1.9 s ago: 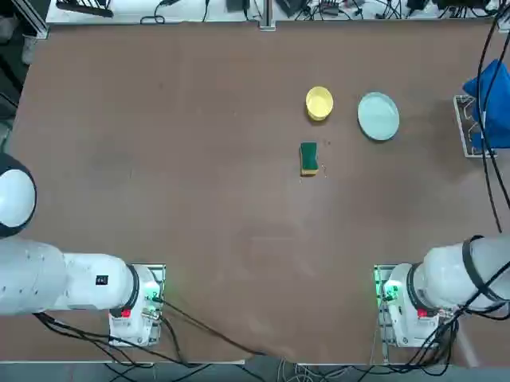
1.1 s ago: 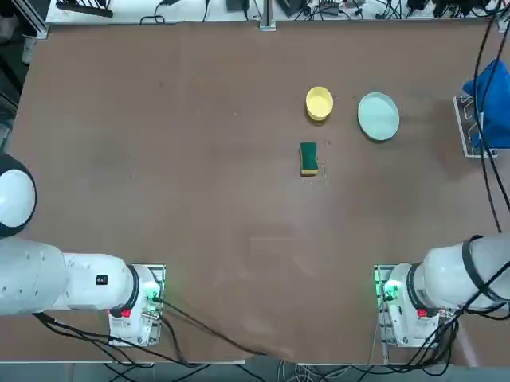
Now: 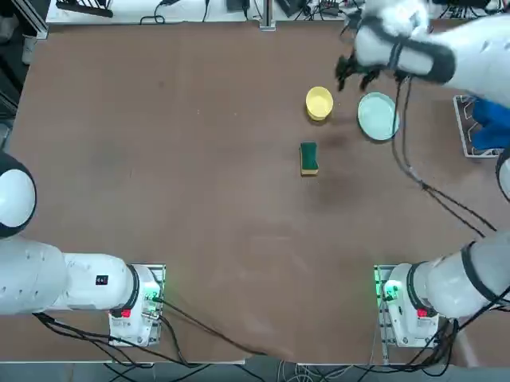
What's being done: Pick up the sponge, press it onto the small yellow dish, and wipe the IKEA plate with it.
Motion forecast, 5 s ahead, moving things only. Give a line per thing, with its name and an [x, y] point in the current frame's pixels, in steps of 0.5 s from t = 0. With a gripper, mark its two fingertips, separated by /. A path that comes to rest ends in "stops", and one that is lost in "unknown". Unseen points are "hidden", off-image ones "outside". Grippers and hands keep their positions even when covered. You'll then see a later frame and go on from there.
green and yellow sponge: [309, 158] [309, 158] [309, 158] [309, 158] [309, 158] [309, 158] [309, 158] [312, 142] [322, 114] [330, 96] [326, 98]
right gripper: [339, 90]/[362, 90] [308, 133]/[327, 133] [302, 143]/[320, 143] [301, 150]/[320, 150] [300, 157]/[319, 157] [300, 162]/[318, 162] [303, 162]/[314, 162] [306, 145]/[316, 145] [317, 117]/[326, 117] [324, 100]/[334, 101] [320, 102]/[330, 103]

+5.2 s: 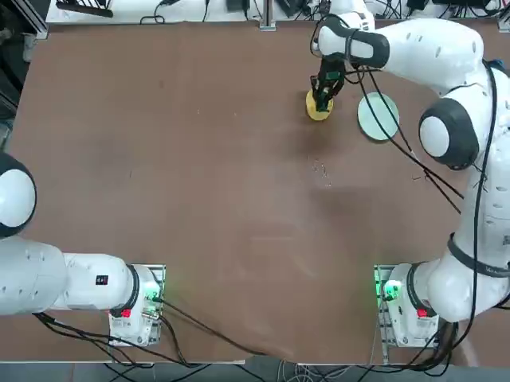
green and yellow sponge: [322, 100] [323, 104] [321, 105] [320, 105] [320, 105] [320, 105] [320, 100] [320, 91] [340, 70] [364, 75] [384, 106]
right gripper: [317, 104]/[327, 105] [318, 107]/[328, 108] [317, 107]/[326, 108] [315, 107]/[325, 107] [315, 107]/[324, 107] [315, 107]/[324, 107] [315, 102]/[325, 103] [316, 92]/[326, 93] [336, 70]/[346, 69] [359, 75]/[369, 74] [379, 108]/[388, 107]

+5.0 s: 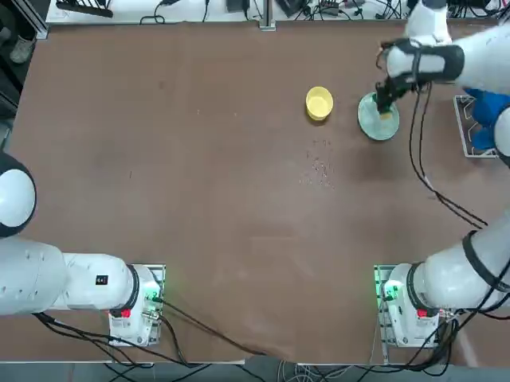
green and yellow sponge: [384, 106] [382, 120] [382, 121] [386, 121] [392, 118] [389, 108] [379, 103] [370, 104] [370, 110] [376, 118] [382, 127]
right gripper: [379, 108]/[388, 107] [378, 123]/[387, 121] [377, 124]/[386, 123] [382, 124]/[391, 124] [388, 120]/[396, 119] [385, 111]/[393, 110] [375, 107]/[384, 105] [366, 107]/[375, 107] [366, 113]/[374, 112] [372, 121]/[380, 121] [378, 130]/[386, 129]

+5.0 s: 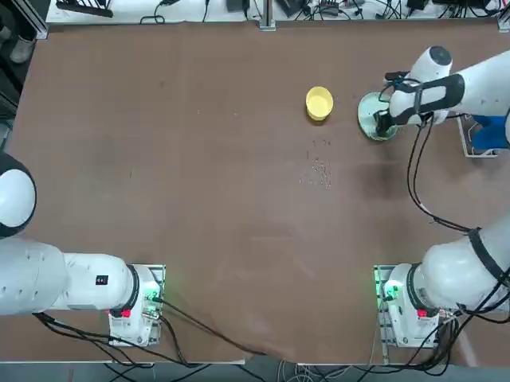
green and yellow sponge: [382, 127] [386, 123] [389, 119] [374, 110] [371, 103] [349, 114] [327, 126] [315, 149] [311, 164] [309, 170] [308, 170]
right gripper: [378, 130]/[386, 129] [381, 126]/[390, 125] [384, 121]/[393, 120] [370, 113]/[379, 112] [367, 106]/[376, 105] [345, 117]/[354, 117] [323, 129]/[332, 129] [311, 151]/[320, 152] [306, 166]/[316, 167] [302, 168]/[318, 169] [303, 146]/[322, 149]

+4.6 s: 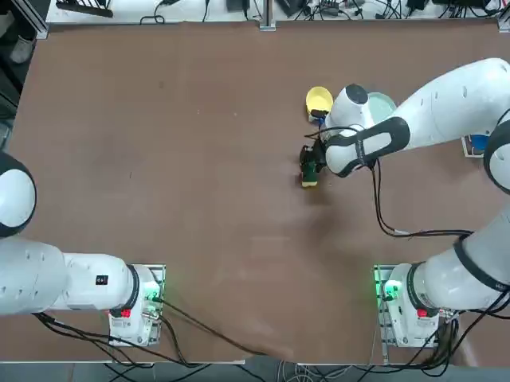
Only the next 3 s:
right gripper: [300, 167]/[319, 169] [304, 139]/[323, 142] [331, 75]/[352, 79] [377, 29]/[400, 31] [408, 16]/[433, 16] outside [430, 19]/[460, 19]

